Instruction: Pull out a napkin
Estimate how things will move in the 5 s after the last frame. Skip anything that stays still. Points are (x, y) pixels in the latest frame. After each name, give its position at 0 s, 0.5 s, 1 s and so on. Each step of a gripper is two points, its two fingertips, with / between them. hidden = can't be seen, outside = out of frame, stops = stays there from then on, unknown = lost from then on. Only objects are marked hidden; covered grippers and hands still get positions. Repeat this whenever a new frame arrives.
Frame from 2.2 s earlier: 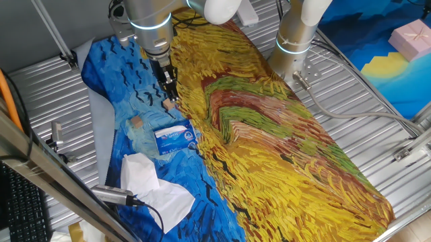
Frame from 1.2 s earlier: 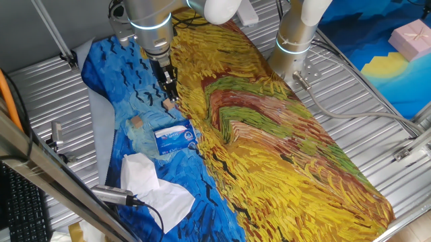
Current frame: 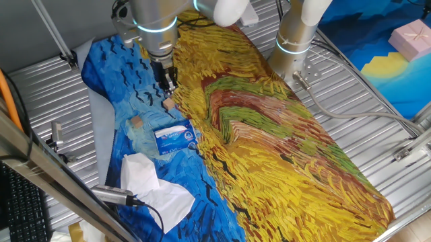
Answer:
gripper: (167, 95)/(164, 90) (166, 91)/(166, 91) (166, 92)/(166, 92) (166, 92)/(166, 92) (167, 92)/(167, 92) (164, 98)/(164, 98) (157, 103)/(157, 103) (156, 106)/(156, 106) (149, 113)/(149, 113) (146, 119)/(146, 119) (147, 119)/(147, 119)

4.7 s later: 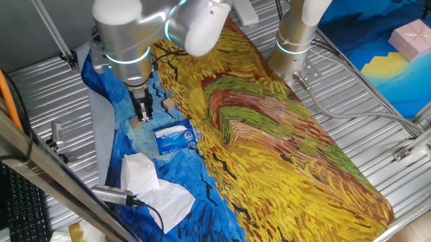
gripper: (146, 120)/(146, 120) (147, 119)/(147, 119) (146, 119)/(146, 119) (146, 119)/(146, 119) (146, 120)/(146, 120) (147, 119)/(147, 119) (147, 119)/(147, 119) (147, 119)/(147, 119) (147, 122)/(147, 122) (148, 127)/(148, 127) (151, 130)/(151, 130)

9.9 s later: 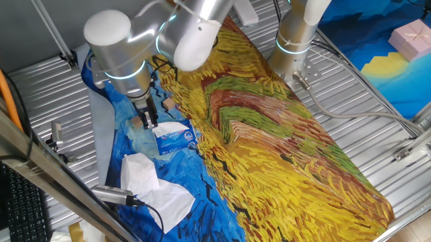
white paper napkin: (170, 128) (168, 126) (167, 124) (166, 123) (164, 122) stops
gripper: (153, 125)/(153, 125) (152, 119)/(152, 119) (151, 115)/(151, 115) (151, 109)/(151, 109) (152, 106)/(152, 106) stops

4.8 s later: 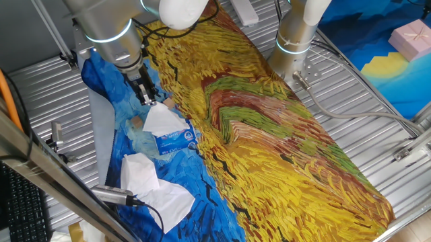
white paper napkin: (162, 120) (162, 120) (162, 120) (162, 120) (158, 114) (157, 113) (158, 122) (156, 137) (153, 147) (154, 150) (155, 150)
gripper: (152, 103)/(152, 103) (151, 103)/(151, 103) (152, 103)/(152, 103) (152, 103)/(152, 103) (149, 97)/(149, 97) (148, 96)/(148, 96) (144, 108)/(144, 108) (143, 121)/(143, 121) (142, 131)/(142, 131) (142, 137)/(142, 137) (143, 136)/(143, 136)

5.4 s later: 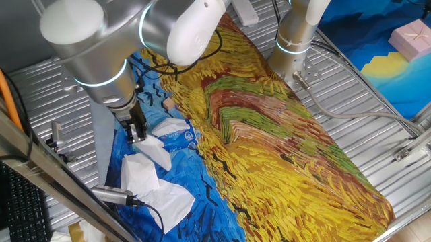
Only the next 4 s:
gripper: (143, 136)/(143, 136) (143, 136)/(143, 136) (144, 140)/(142, 132) (145, 146)/(140, 125) (145, 147)/(140, 124) (144, 143)/(142, 128) (142, 130)/(142, 130) (146, 121)/(146, 121) (145, 122)/(145, 122)

